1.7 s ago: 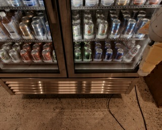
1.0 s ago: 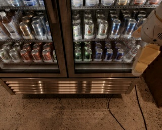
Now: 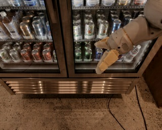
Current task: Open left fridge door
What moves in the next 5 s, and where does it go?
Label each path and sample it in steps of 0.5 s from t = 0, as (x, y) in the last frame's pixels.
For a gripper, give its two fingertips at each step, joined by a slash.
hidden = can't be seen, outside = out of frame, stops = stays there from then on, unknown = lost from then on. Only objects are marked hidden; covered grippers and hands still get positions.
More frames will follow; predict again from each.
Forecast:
steel-framed glass fridge door: (31, 39) (31, 39) (31, 39) (31, 39) (31, 39) (31, 39) (31, 39) (31, 39) (31, 39) (34, 38) (38, 37)
right gripper: (95, 44)/(98, 73) (94, 45)/(96, 72) (92, 46)/(95, 71) (91, 45)/(94, 69) (89, 40)/(93, 66) (89, 39)/(93, 70) (89, 38)/(92, 74) (89, 32)/(91, 67) (88, 23)/(91, 59) (89, 24)/(89, 58) (89, 24)/(88, 57)

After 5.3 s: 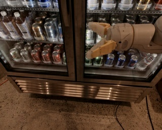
steel-framed glass fridge door: (38, 39) (40, 41) (46, 41) (51, 42) (57, 42) (53, 42) (44, 43) (46, 43) (52, 43) (55, 43) (55, 43)
right gripper: (89, 24)/(87, 57) (89, 24)/(87, 57) (89, 25)/(87, 57) (88, 22)/(85, 56) (87, 19)/(84, 54) (86, 18)/(82, 53) (84, 15)/(77, 50) (84, 13)/(73, 46) (89, 15)/(75, 46) (91, 17)/(77, 44) (90, 18)/(77, 37)

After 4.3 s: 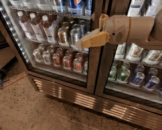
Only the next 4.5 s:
steel-framed glass fridge door: (55, 43) (55, 43) (55, 43) (54, 43) (52, 42) (49, 41) (47, 39) (31, 45) (26, 47) (25, 48)
right gripper: (92, 17)/(77, 46) (90, 18)/(77, 40) (88, 18)/(77, 33) (86, 19)/(77, 29) (82, 21)/(76, 29) (78, 24)/(76, 29) (75, 26)/(74, 29) (75, 26)/(74, 29) (74, 26)/(74, 29) (74, 27)/(74, 31)

